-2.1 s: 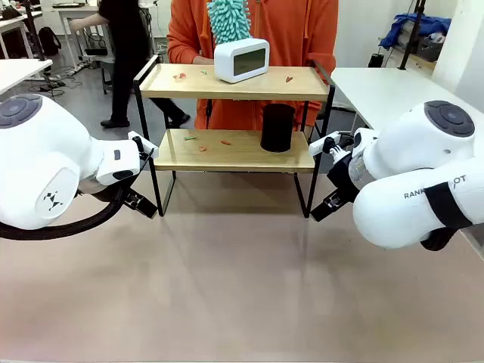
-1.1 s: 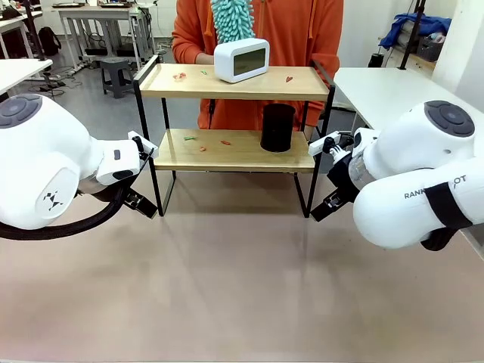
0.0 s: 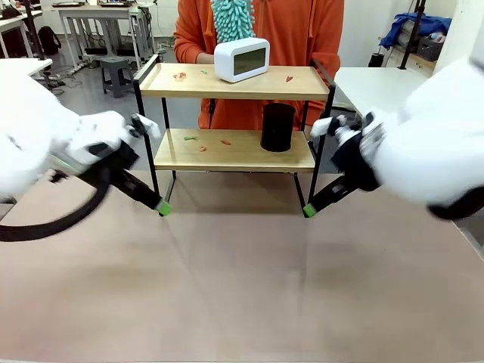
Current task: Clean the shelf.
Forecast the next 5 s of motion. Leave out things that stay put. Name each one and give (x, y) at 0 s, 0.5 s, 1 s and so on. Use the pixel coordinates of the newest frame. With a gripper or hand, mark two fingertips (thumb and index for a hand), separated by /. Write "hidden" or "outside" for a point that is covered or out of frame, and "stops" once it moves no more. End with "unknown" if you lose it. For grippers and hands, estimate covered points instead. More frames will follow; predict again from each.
turquoise microfiber duster: (232, 9) (228, 9) (188, 15) (110, 41) (112, 82) (111, 84) (109, 84) (107, 83) stops
hand on the left: (231, 50)/(243, 59) (229, 49)/(241, 58) (205, 48)/(212, 58) (161, 53)/(158, 66) (133, 54)/(130, 70) (130, 55)/(128, 71) (128, 56)/(126, 72) stops
robot's left gripper: (168, 214)/(146, 199) (42, 163)/(55, 169) (11, 144)/(32, 165) (0, 141)/(22, 162) (1, 142)/(23, 163) outside/(16, 163) (19, 83)/(45, 131) (73, 75)/(85, 119) (74, 69)/(88, 113) (82, 75)/(92, 108) (91, 91)/(94, 102)
robot's right gripper: (332, 197)/(308, 213) (446, 172)/(433, 151) (481, 189)/(482, 150) outside stops

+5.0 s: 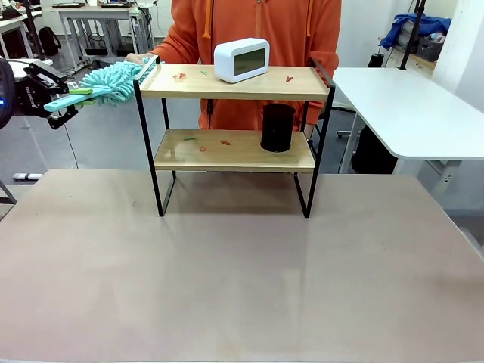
turquoise microfiber duster: (104, 85) (103, 85) (67, 92) (21, 129) (18, 160) (17, 157) (17, 154) (16, 134) (16, 88) (15, 41) (78, 41)
white digital clock: (241, 61) (241, 61) (241, 61) (241, 61) (241, 57) (241, 49) (242, 31) (243, 12) (242, 16) (241, 20) (268, 18)
hand on the left: (126, 57)/(125, 73) (121, 102)/(127, 115) (162, 146)/(158, 157) (170, 150)/(166, 159) (170, 152)/(167, 162) (171, 149)/(168, 159) (171, 148)/(168, 158) (172, 149)/(169, 159) (176, 149)/(172, 158) (180, 148)/(176, 158) (200, 144)/(196, 155)
hand on the right: (303, 144)/(306, 156) (296, 144)/(299, 156) (290, 144)/(292, 156) outside outside outside (269, 7)/(253, 24) (255, 0)/(239, 6) (254, 1)/(234, 4) (252, 2)/(229, 2) (280, 0)/(256, 0)
robot's left gripper: (91, 91)/(94, 102) (92, 95)/(94, 102) (40, 107)/(42, 114) outside outside outside outside outside outside outside (54, 64)/(48, 69)

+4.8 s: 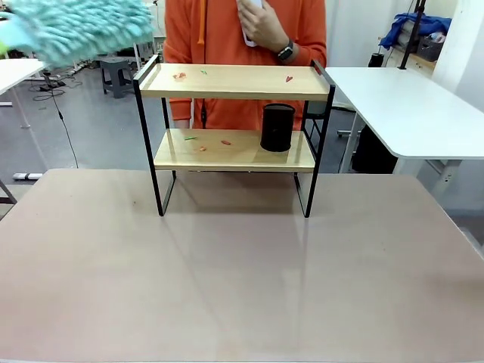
turquoise microfiber duster: (57, 32) (109, 55) (138, 58) (157, 70) (191, 73) (236, 82) (187, 103) (136, 112) (105, 82) (62, 54) (71, 53)
white digital clock: (252, 18) (293, 17) (303, 17) (286, 13) (281, 12) (283, 13) (286, 13) stops
large pink paper scrap: (179, 76) (179, 76) (179, 76) hidden hidden hidden (283, 224) (277, 244) stops
small green paper scrap: (203, 73) (203, 73) (203, 73) (207, 73) hidden hidden (296, 228) (300, 232) stops
dark red paper scrap: (289, 79) (289, 79) (289, 79) (289, 79) (289, 79) (303, 82) hidden (316, 92) stops
hand on the left: (187, 146)/(182, 157) (221, 141)/(217, 153) (231, 138)/(227, 150) (216, 138)/(213, 150) (214, 140)/(210, 151) (214, 140)/(210, 151) outside outside (219, 141)/(215, 152) stops
hand on the right: (262, 1)/(239, 0) (306, 0)/(281, 0) (316, 0)/(292, 0) (300, 0)/(276, 0) (296, 0)/(271, 0) (298, 0)/(272, 0) (301, 0)/(275, 0) stops
robot's left gripper: outside (88, 75)/(81, 78) (121, 83)/(114, 85) (141, 99)/(135, 101) (173, 100)/(166, 102) (214, 108)/(207, 110) (169, 114)/(164, 115) (31, 124)/(36, 126) (13, 110)/(17, 113) outside outside/(1, 87)

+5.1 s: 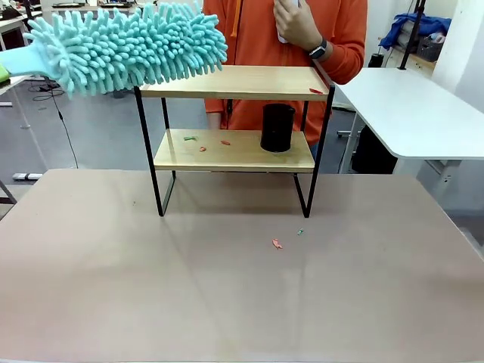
turquoise microfiber duster: (76, 54) (113, 47) (184, 55) (209, 62) (213, 84) (172, 50) (105, 56) (21, 88) (3, 90) stops
white digital clock: (288, 14) (288, 14) (289, 14) (289, 15) (289, 16) (288, 16) (276, 22) (258, 32) (242, 55) (239, 60) (239, 60)
black cup: (278, 128) (278, 128) (278, 128) (278, 128) (278, 128) (278, 128) (278, 128) (278, 128) (278, 128) (278, 128) (271, 106)
dark red paper scrap: (316, 92) (316, 92) (316, 92) (316, 92) (331, 238) (333, 241) stops
hand on the left: (219, 141)/(215, 152) (218, 141)/(214, 152) (219, 141)/(215, 152) (219, 141)/(216, 152) (219, 141)/(216, 152) (220, 141)/(216, 153) (220, 141)/(216, 153) (219, 141)/(215, 152) (217, 141)/(214, 152) (211, 142)/(207, 153) (203, 142)/(199, 154)
hand on the right: (302, 0)/(277, 0) (303, 0)/(277, 0) (303, 0)/(278, 0) (303, 0)/(278, 0) (303, 0)/(278, 0) (301, 0)/(275, 0) (285, 6)/(261, 10) (260, 15)/(238, 27) (224, 25)/(214, 18) (257, 86)/(275, 88) (255, 97)/(285, 102)
robot's left gripper: outside/(0, 87) (54, 60)/(53, 65) (148, 67)/(144, 69) (174, 74)/(170, 76) (164, 88)/(162, 89) (123, 70)/(123, 73) outside outside outside outside outside

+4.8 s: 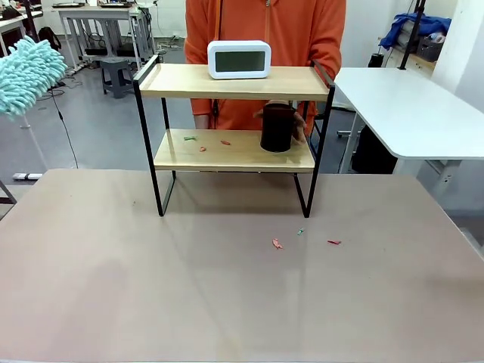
turquoise microfiber duster: (3, 91) (3, 91) (3, 93) (9, 141) (24, 159) (39, 177) (74, 184) (120, 169) (144, 157) (152, 154) (161, 150)
black cup: (278, 128) (262, 74) (251, 13) (250, 30) (260, 21) (271, 11) (280, 6) (287, 5) (290, 5) stops
hand on the left: (206, 142)/(203, 154) (197, 142)/(194, 154) (194, 147)/(190, 158) outside outside (207, 142)/(203, 154) (210, 141)/(207, 153) (216, 140)/(212, 152) (219, 140)/(215, 151) stops
hand on the right: (255, 115)/(300, 123) (255, 70)/(262, 71) (248, 5)/(257, 4) (246, 27)/(253, 25) (259, 16)/(266, 15) (272, 5)/(279, 4) (280, 0)/(284, 5) (287, 0)/(288, 8) (290, 0)/(292, 8) stops
robot's left gripper: outside outside outside outside outside outside outside (93, 202)/(90, 202) (125, 182)/(120, 182) (134, 181)/(128, 181) (145, 180)/(138, 180)

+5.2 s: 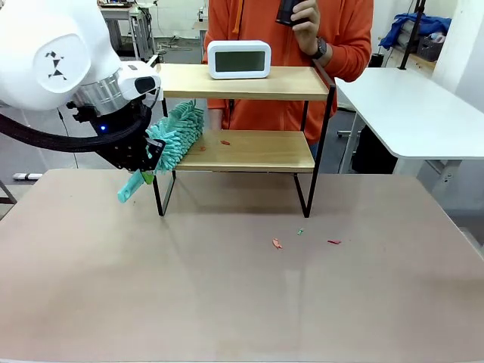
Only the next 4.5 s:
turquoise microfiber duster: (165, 148) (174, 155) (193, 171) (186, 219) (145, 217) (79, 187) (100, 189) (135, 172) (171, 159) (207, 146)
small pink paper scrap: (203, 149) hidden hidden hidden (256, 216) stops
small red paper scrap: (225, 142) (225, 142) (268, 153) (302, 161) stops
robot's left gripper: (148, 181)/(142, 181) (157, 189)/(151, 188) (164, 202)/(159, 200) (114, 237)/(116, 234) (83, 222)/(86, 220) (19, 214)/(19, 211) (35, 215)/(36, 212) (77, 198)/(76, 196) (135, 169)/(132, 167) (175, 164)/(171, 162)

